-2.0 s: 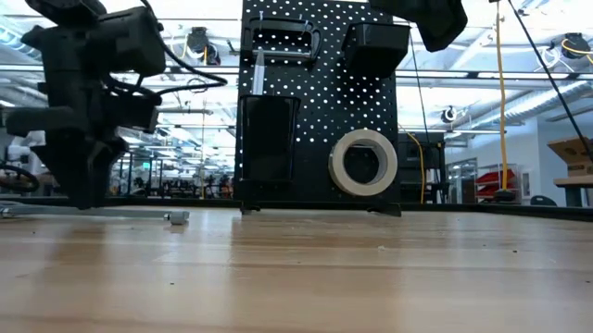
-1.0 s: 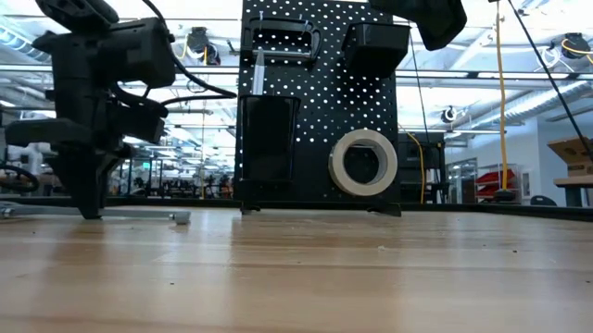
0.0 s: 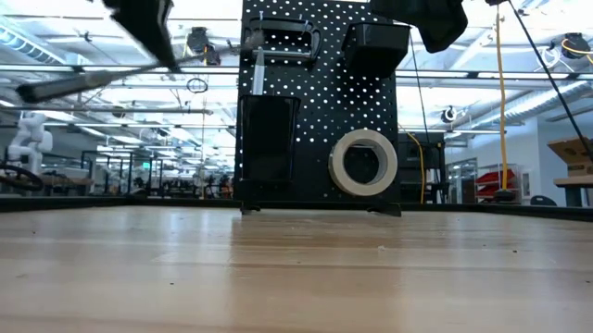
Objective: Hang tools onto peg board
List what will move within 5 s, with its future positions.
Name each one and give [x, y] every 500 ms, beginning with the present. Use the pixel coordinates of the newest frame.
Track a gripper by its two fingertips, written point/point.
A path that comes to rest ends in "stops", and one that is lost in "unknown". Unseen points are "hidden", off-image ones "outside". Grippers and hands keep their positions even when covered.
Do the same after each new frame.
grey hacksaw with black handle: [137, 70] [197, 4] [227, 0] [258, 3] [263, 25] [265, 27] [273, 26] [276, 26] [276, 27] [275, 29] [272, 36]
robot's left gripper: [171, 72]/[171, 72] outside outside outside [275, 9]/[275, 10] [275, 13]/[275, 13] [282, 11]/[282, 12] [282, 14]/[282, 14] [282, 13]/[282, 15] [285, 15]/[285, 21] [286, 17]/[285, 23]
robot's right gripper: outside/[371, 6] outside/[371, 7] outside/[374, 19] outside/[372, 24] outside/[373, 31] stops

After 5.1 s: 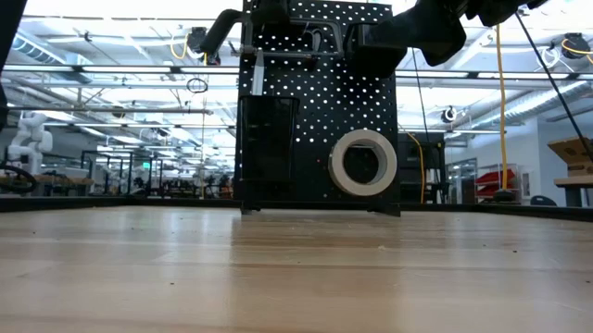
robot's right gripper: outside/[373, 34] outside/[373, 34] outside/[373, 35] outside outside [335, 10]/[350, 7] [332, 27]/[346, 27] [334, 32]/[344, 33] [332, 33]/[339, 34] [335, 36]/[339, 37] [338, 41]/[338, 41]

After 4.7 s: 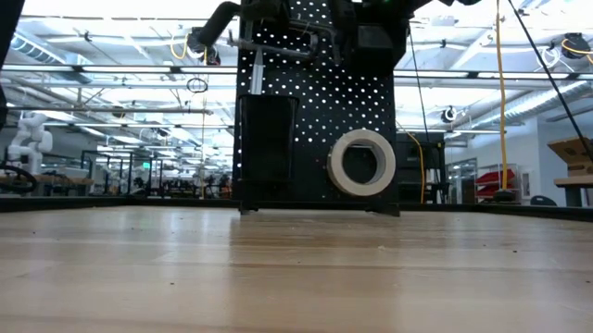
robot's left gripper: [288, 17]/[286, 23] [287, 14]/[286, 21] outside outside outside outside outside outside outside outside outside
robot's right gripper: [338, 41]/[339, 41] [338, 40]/[338, 40] [338, 40]/[338, 40] [339, 41]/[339, 41] [339, 41]/[339, 41] [335, 38]/[343, 39] [331, 25]/[342, 27] outside/[350, 2] outside outside outside

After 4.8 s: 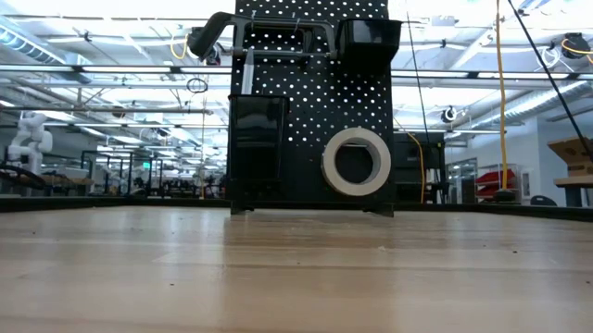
robot's left gripper: outside outside [152, 8]/[149, 1] [164, 26]/[161, 20] [171, 63]/[169, 59] [154, 57]/[152, 51] [147, 77]/[145, 71] [148, 92]/[146, 86] [148, 86]/[145, 80] [152, 82]/[148, 75] [146, 76]/[140, 69]
robot's right gripper: outside outside outside/[458, 8] [465, 19]/[455, 37] [451, 38]/[442, 54] [448, 39]/[441, 53] [466, 74]/[459, 88] [469, 81]/[460, 95] [472, 73]/[462, 88] stops

